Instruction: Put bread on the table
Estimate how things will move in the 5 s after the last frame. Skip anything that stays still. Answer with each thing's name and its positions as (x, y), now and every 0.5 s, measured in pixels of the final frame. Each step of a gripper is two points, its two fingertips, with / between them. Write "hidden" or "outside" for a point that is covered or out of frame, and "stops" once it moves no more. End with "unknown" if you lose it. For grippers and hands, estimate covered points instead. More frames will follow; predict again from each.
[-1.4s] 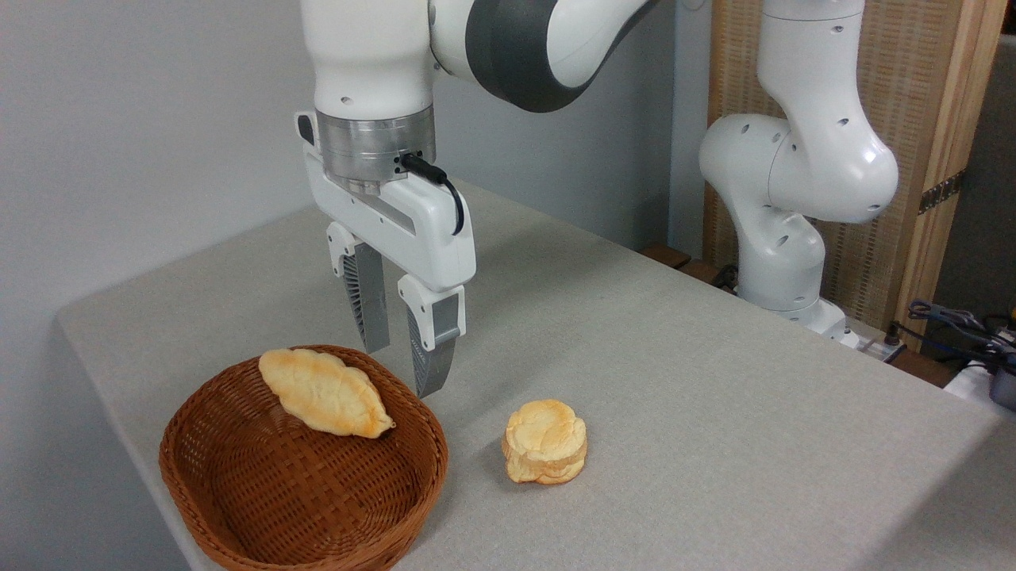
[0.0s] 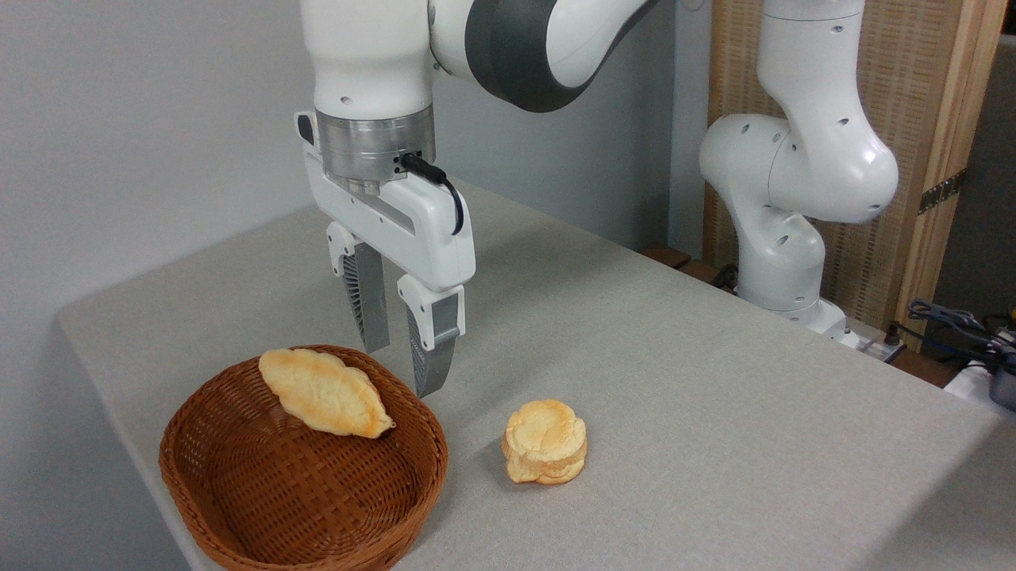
long golden bread roll: (325, 392) (325, 392) (325, 392) (325, 392) (325, 392) (325, 392) (324, 399) (321, 409) (322, 412) (322, 414) (321, 420)
robot gripper: (429, 393)/(378, 349) (429, 393)/(378, 349) (423, 391)/(375, 346) (400, 388)/(366, 345) (369, 388)/(355, 347) (338, 387)/(344, 349) (324, 411)/(336, 366) (315, 440)/(328, 387) (317, 448)/(328, 396) (317, 449)/(329, 397) (322, 436)/(325, 417)

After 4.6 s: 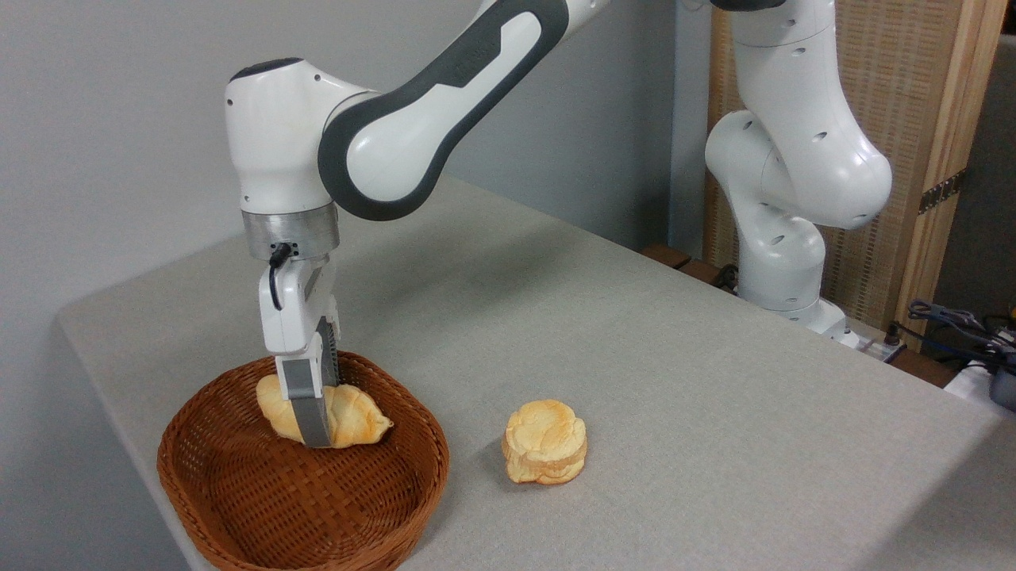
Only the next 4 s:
long golden bread roll: (322, 414) (319, 417) (326, 399) (384, 366) (442, 333) (473, 372) (488, 405) stops
robot gripper: (317, 449)/(329, 397) (322, 432)/(324, 414) (331, 410)/(332, 395) (391, 376)/(389, 363) (450, 342)/(446, 331) (467, 345)/(459, 324) (447, 350)/(436, 320) (425, 358)/(395, 319) (410, 366)/(360, 319)

